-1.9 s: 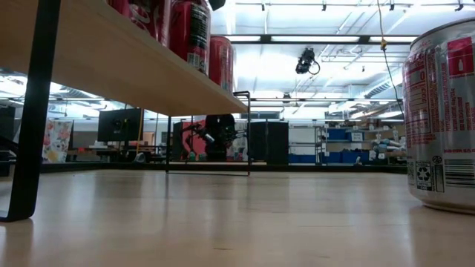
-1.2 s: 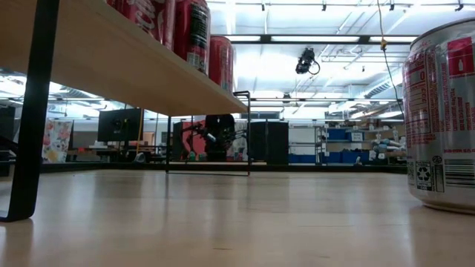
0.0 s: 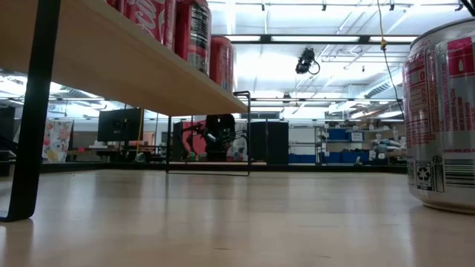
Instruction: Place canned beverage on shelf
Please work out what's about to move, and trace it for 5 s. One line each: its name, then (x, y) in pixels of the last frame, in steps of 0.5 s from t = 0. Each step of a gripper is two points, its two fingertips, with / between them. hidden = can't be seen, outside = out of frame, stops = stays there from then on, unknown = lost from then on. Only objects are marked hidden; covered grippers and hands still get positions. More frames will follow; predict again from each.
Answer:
black robot gripper: outside outside outside outside outside outside (204, 35)/(183, 25) outside outside (406, 22)/(419, 0) (355, 19)/(359, 0)

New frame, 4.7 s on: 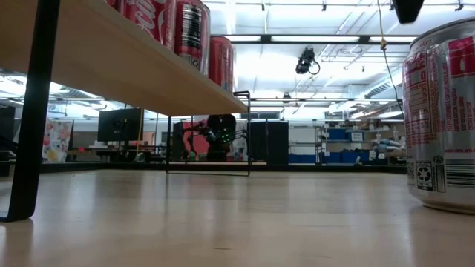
black robot gripper: (406, 22)/(419, 0) (320, 17)/(319, 0) (235, 12)/(218, 0) (196, 14)/(175, 0) outside outside outside outside outside outside outside

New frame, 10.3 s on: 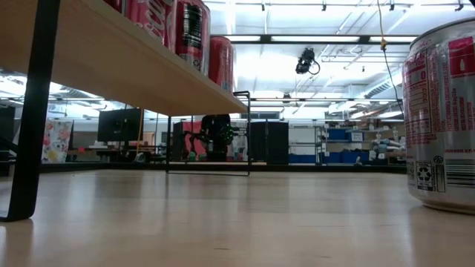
red Coca-Cola can with white lettering: (149, 14) (149, 14) (151, 14) (146, 12) (142, 11) (142, 11) (142, 11) (138, 9) stops
black robot gripper: outside (194, 22)/(161, 5) (187, 13)/(156, 2) outside outside outside (180, 12)/(167, 0) outside outside outside outside

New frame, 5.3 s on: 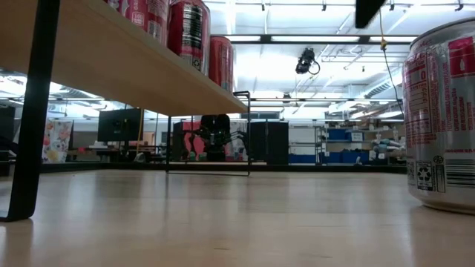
silver Diet Coke can: (454, 116) (454, 116) (449, 120) (442, 125) (440, 127) (438, 129) (438, 130) (451, 129) (463, 129) (469, 127) (471, 125)
black robot gripper: (361, 27)/(393, 0) (421, 54)/(461, 37) (412, 66)/(443, 54) (385, 75)/(402, 66) (392, 74)/(411, 67) (395, 84)/(411, 76) (395, 102)/(404, 96) (408, 101)/(418, 96) (420, 100)/(432, 96) (440, 98)/(449, 94) (465, 95)/(468, 90)

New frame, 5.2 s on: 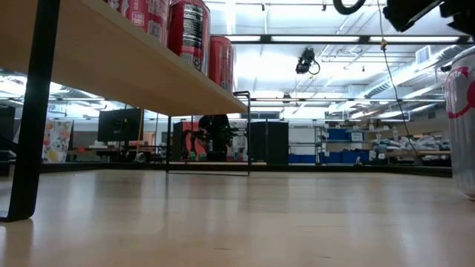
silver Diet Coke can: (472, 124) (470, 117) (467, 114) (466, 113) (466, 113) (466, 113) (466, 114) (467, 115) (467, 117) (422, 122) (396, 125)
black robot gripper: (474, 93)/(474, 89) (474, 94)/(474, 89) (460, 96)/(472, 91) (463, 92)/(473, 87) (431, 77)/(438, 70) (334, 36)/(350, 23) (367, 73)/(423, 35) (401, 90)/(470, 62) (427, 96)/(474, 71) (375, 95)/(440, 86) (344, 93)/(419, 95)

